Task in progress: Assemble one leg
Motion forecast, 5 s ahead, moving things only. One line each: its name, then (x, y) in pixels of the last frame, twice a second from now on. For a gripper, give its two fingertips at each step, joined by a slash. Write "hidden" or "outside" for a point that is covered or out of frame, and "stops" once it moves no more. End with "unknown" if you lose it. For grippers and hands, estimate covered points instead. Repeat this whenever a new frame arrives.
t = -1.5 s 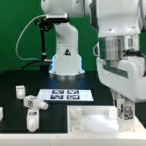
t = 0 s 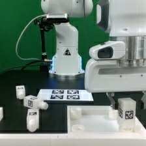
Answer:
gripper: (117, 109)/(140, 108) (123, 108)/(135, 109) (125, 108)/(133, 112) (120, 109)/(141, 113) (115, 110)/(144, 112) (117, 112)/(140, 111) (123, 110)/(135, 112) (127, 110)/(133, 114) (116, 110)/(141, 115) (110, 113)/(139, 113) (118, 112)/(131, 113)

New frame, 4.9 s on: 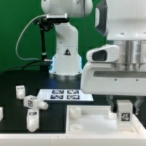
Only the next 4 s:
white table leg with tags: (125, 117) (127, 117) (128, 117) (128, 117) (127, 117) (127, 117) stops
gripper: (116, 113)/(133, 113) (123, 111)/(134, 114) (129, 111)/(132, 116) (116, 110)/(140, 118) (112, 111)/(141, 115) (121, 112)/(133, 114) (124, 112)/(133, 116) (130, 113)/(131, 117) (129, 113)/(129, 117)

